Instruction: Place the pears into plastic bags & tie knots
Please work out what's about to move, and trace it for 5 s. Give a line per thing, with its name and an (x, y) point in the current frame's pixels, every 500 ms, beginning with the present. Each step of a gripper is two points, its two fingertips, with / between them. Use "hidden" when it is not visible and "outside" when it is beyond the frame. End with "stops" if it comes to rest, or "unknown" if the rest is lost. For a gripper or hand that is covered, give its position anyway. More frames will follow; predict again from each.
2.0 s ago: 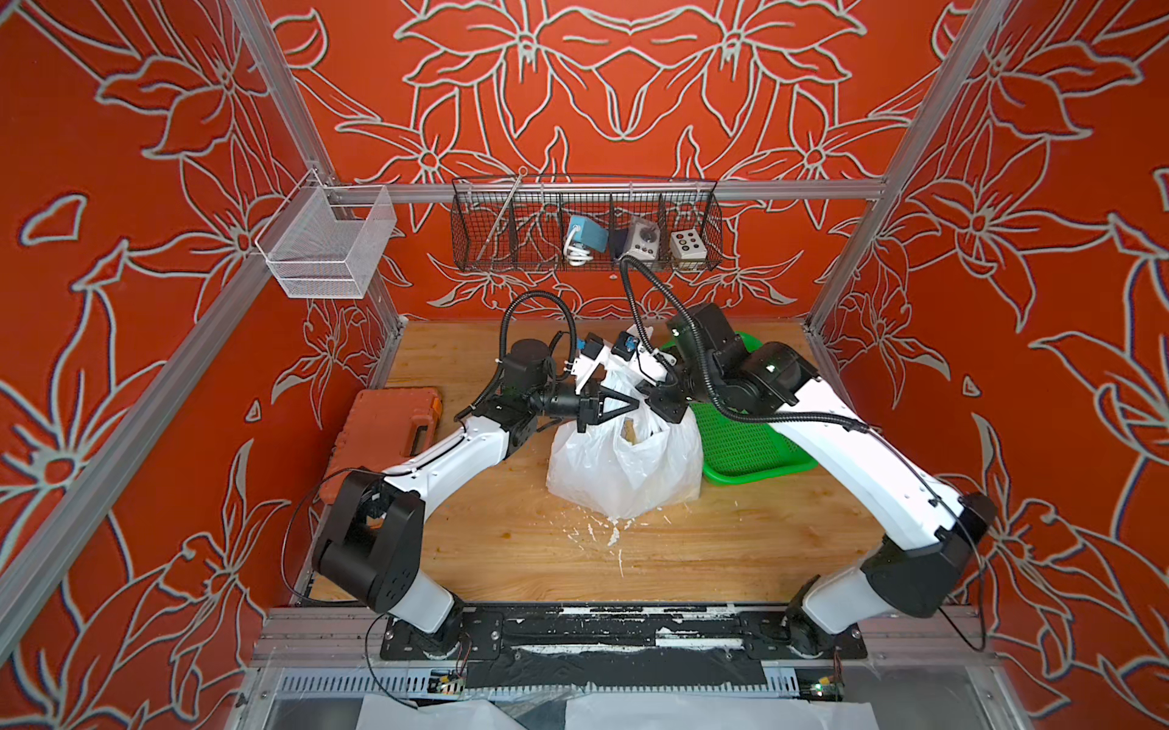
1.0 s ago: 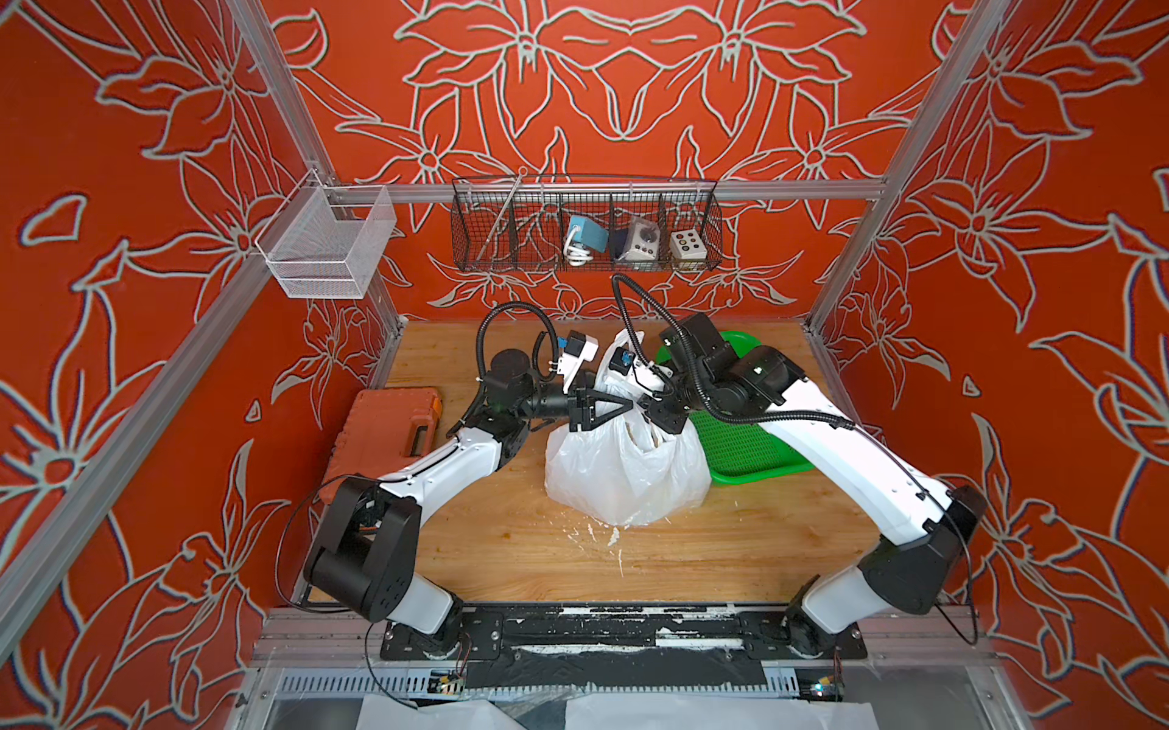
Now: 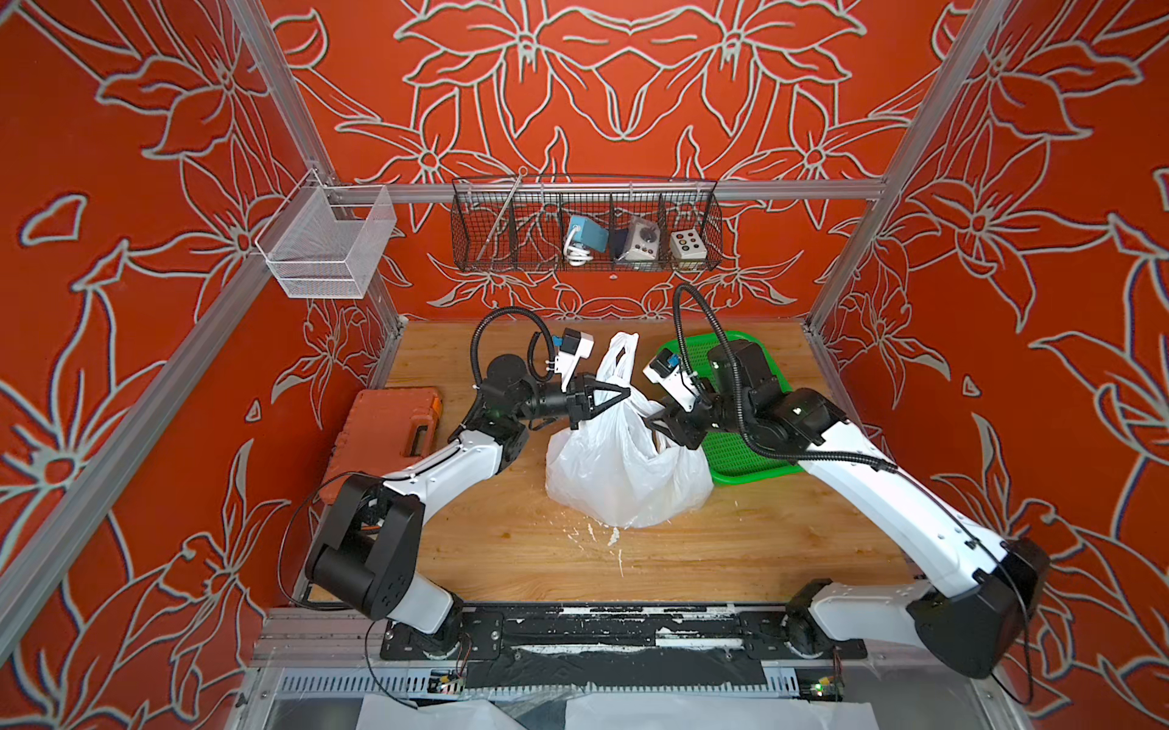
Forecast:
robot's left gripper: (629, 391)/(629, 392) (627, 405)/(627, 405) (628, 400)/(629, 405) (618, 402)/(625, 424) (622, 400)/(627, 416) (625, 406)/(625, 407) stops
robot's right gripper: (647, 422)/(659, 405) (672, 390)/(673, 390) (664, 395)/(665, 394) (655, 411)/(656, 410) (642, 410)/(643, 409) (644, 404)/(645, 402) (637, 383)/(657, 357) (601, 366)/(612, 350) (651, 384)/(652, 383) (648, 420)/(649, 420) (639, 437)/(640, 437)

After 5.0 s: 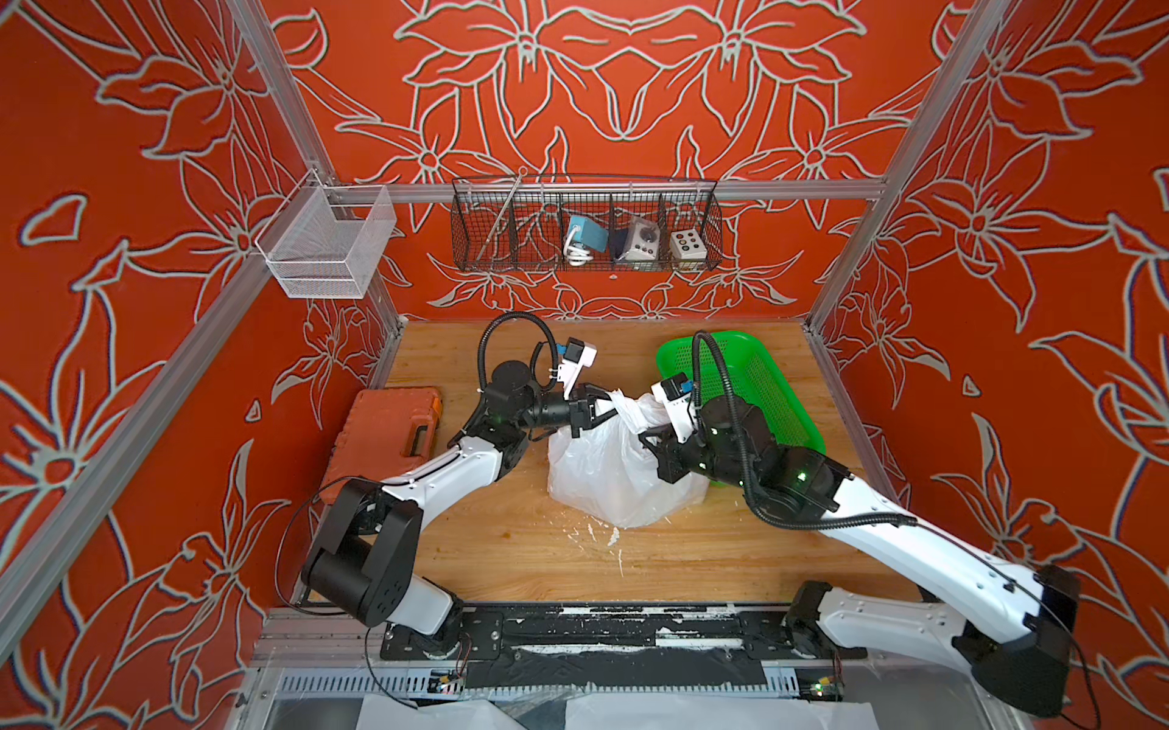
robot's left gripper: (628, 401)/(628, 401) (626, 403)/(628, 408) (633, 404)/(635, 418) (649, 408)/(651, 414) (651, 418)/(652, 418) (649, 412)/(649, 412) (650, 415)/(650, 416) (650, 418)/(650, 419) (650, 419)/(650, 420) (656, 415)/(660, 432) (666, 418)/(667, 419)
robot's right gripper: (639, 437)/(640, 437) (651, 427)/(652, 427) (652, 432)/(653, 431) (658, 437)/(659, 436) (670, 435)/(671, 435) (683, 425)/(709, 400) (656, 432)/(670, 407) (656, 438)/(666, 420) (663, 430)/(663, 430) (667, 427)/(668, 426) (668, 435)/(679, 423)

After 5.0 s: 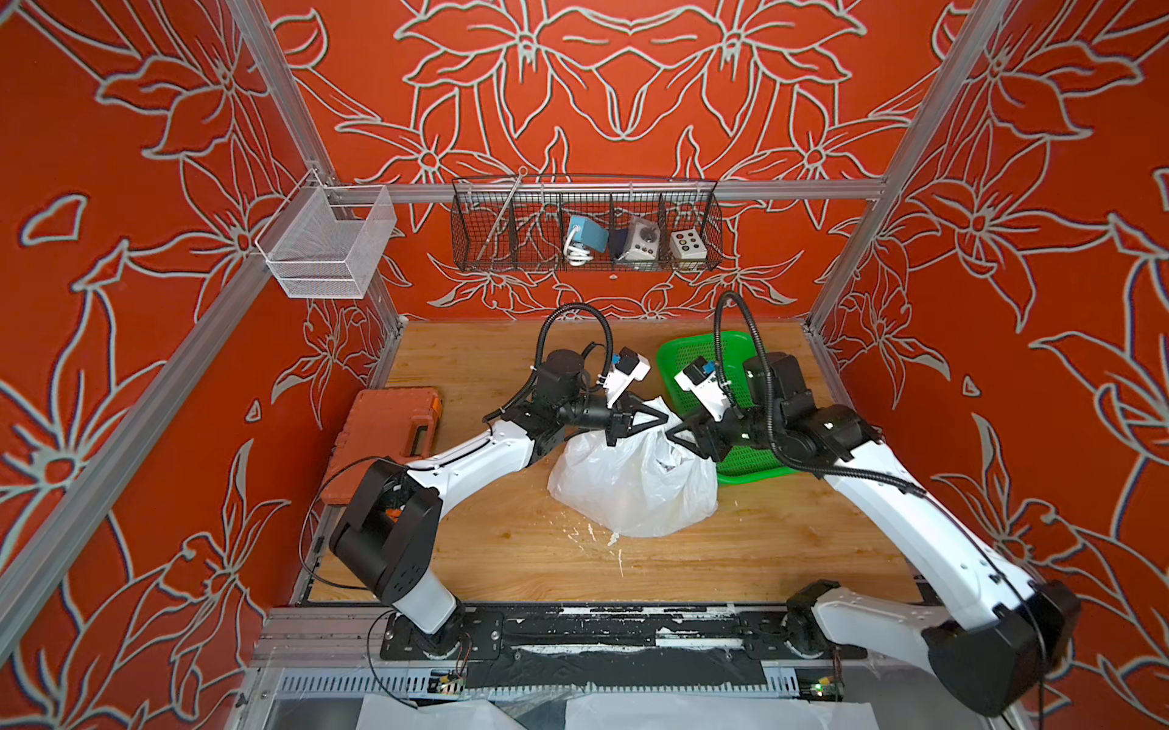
robot's left gripper: (666, 418)/(667, 419) (665, 414)/(665, 415) (662, 417)/(663, 418) (662, 418)/(662, 419) (661, 420)/(662, 421) (661, 420)/(661, 421) (662, 427)/(663, 428) (663, 426)/(664, 427) (661, 429)/(661, 430) (649, 430)/(649, 431) (649, 434)/(649, 435)
robot's right gripper: (668, 435)/(679, 423) (683, 452)/(695, 442) (677, 448)/(690, 439) (674, 438)/(675, 437) (669, 436)/(669, 436) (693, 439)/(714, 421) (665, 439)/(683, 415) (665, 447)/(673, 434) (663, 437)/(664, 437) (660, 419)/(661, 419) (657, 418)/(658, 417)

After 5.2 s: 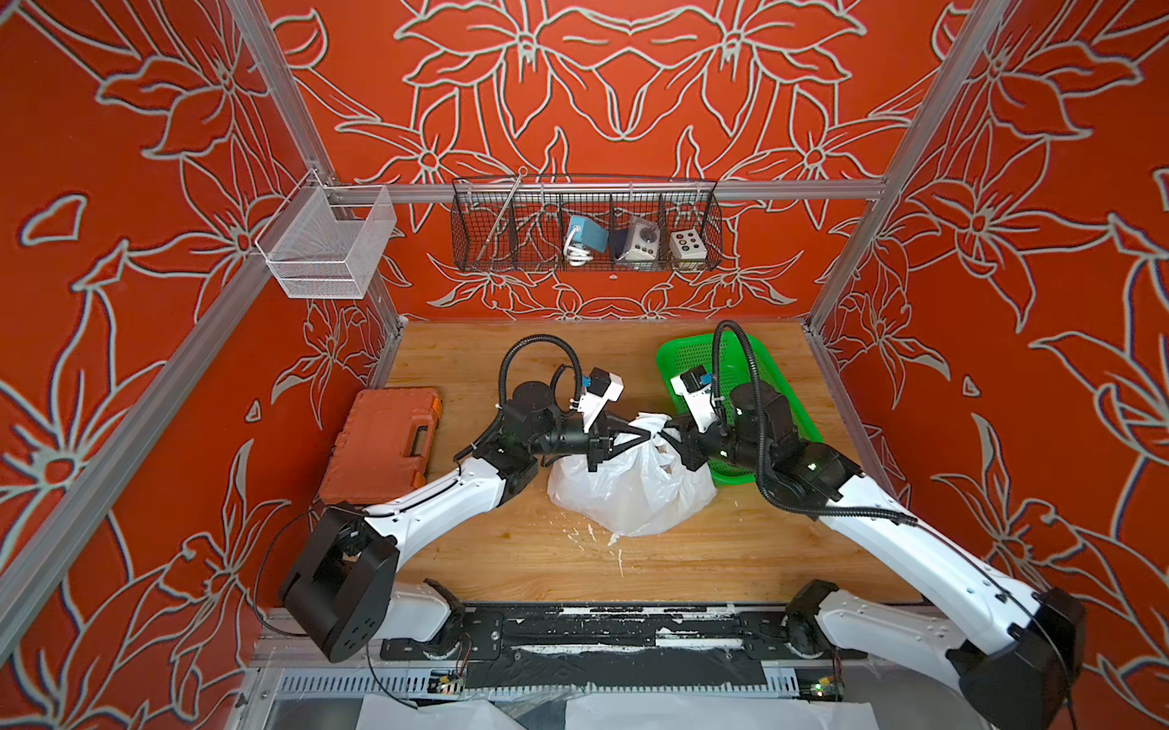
robot's left gripper: (649, 435)/(649, 436) (650, 435)/(650, 436) (649, 446)/(649, 446) (643, 430)/(650, 452) (602, 389)/(614, 401) (642, 453)/(645, 462) (647, 454)/(653, 463) (608, 409)/(621, 427) (638, 408)/(644, 419) (659, 449)/(663, 459) (664, 449)/(670, 461)

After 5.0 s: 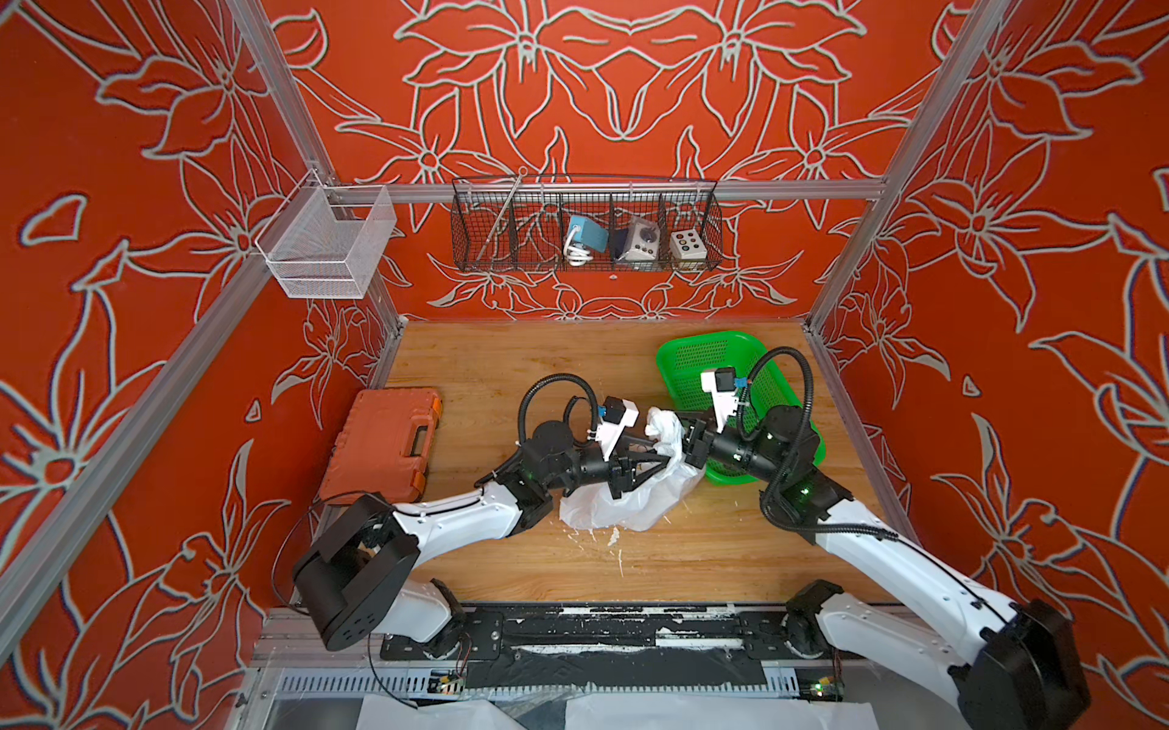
robot's left gripper: (664, 449)/(670, 461) (624, 413)/(632, 425) (650, 430)/(656, 441) (659, 431)/(661, 435) (653, 430)/(654, 430) (642, 417)/(643, 417) (642, 417)/(643, 418) (643, 418)/(644, 419) (614, 395)/(615, 395) (616, 405)/(617, 405) (632, 443)/(633, 444)
robot's right gripper: (654, 416)/(655, 416) (657, 419)/(658, 419) (657, 419)/(658, 419) (658, 420)/(659, 420) (658, 423)/(665, 417) (682, 437)/(692, 428) (661, 445)/(669, 440) (648, 446)/(649, 446) (686, 460)/(687, 459) (675, 465)/(683, 460) (675, 458)/(675, 457)

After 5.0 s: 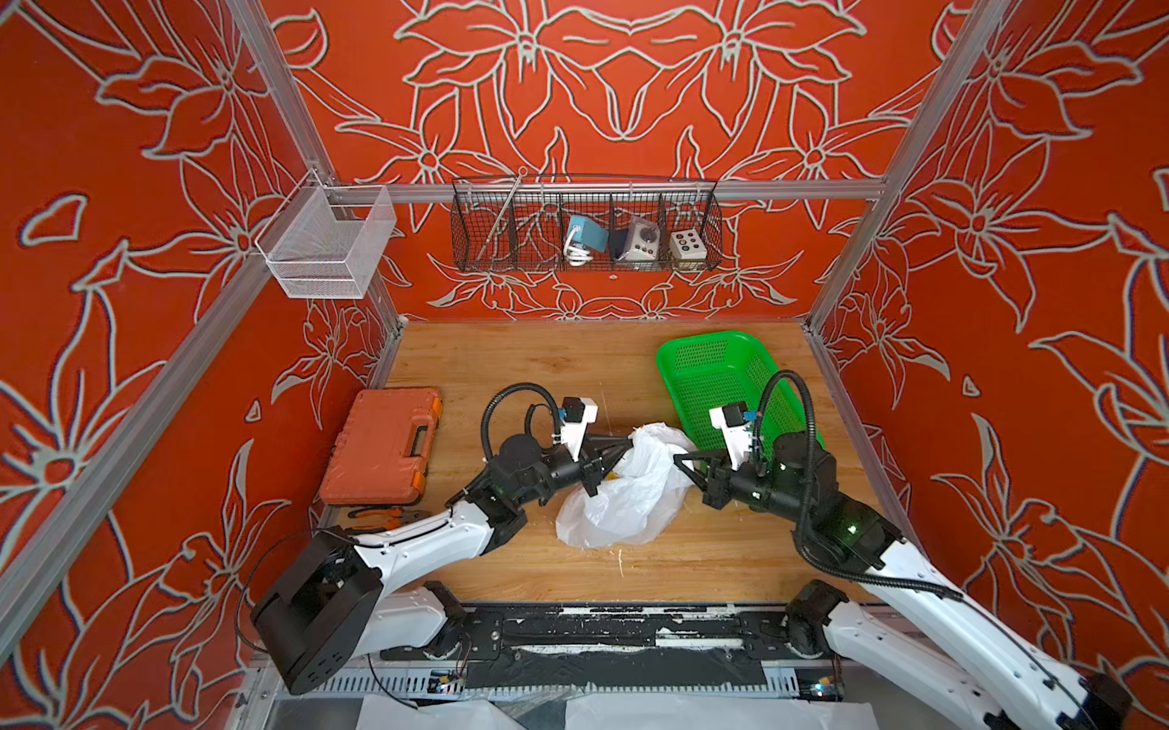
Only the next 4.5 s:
robot's left gripper: (632, 443)/(633, 444) (645, 472)/(657, 491) (606, 437)/(622, 451) (630, 457)/(643, 471) (633, 446)/(649, 460) (646, 455)/(652, 461) (625, 437)/(626, 438) (583, 423)/(584, 423) (603, 430)/(620, 441) (635, 439)/(650, 453)
robot's right gripper: (675, 458)/(675, 457) (672, 470)/(673, 469) (682, 475)/(682, 475) (678, 475)/(679, 474) (679, 473)/(680, 473) (679, 473)/(680, 473) (701, 463)/(701, 463) (719, 461)/(720, 461) (706, 462)/(707, 462) (701, 462)/(701, 462)

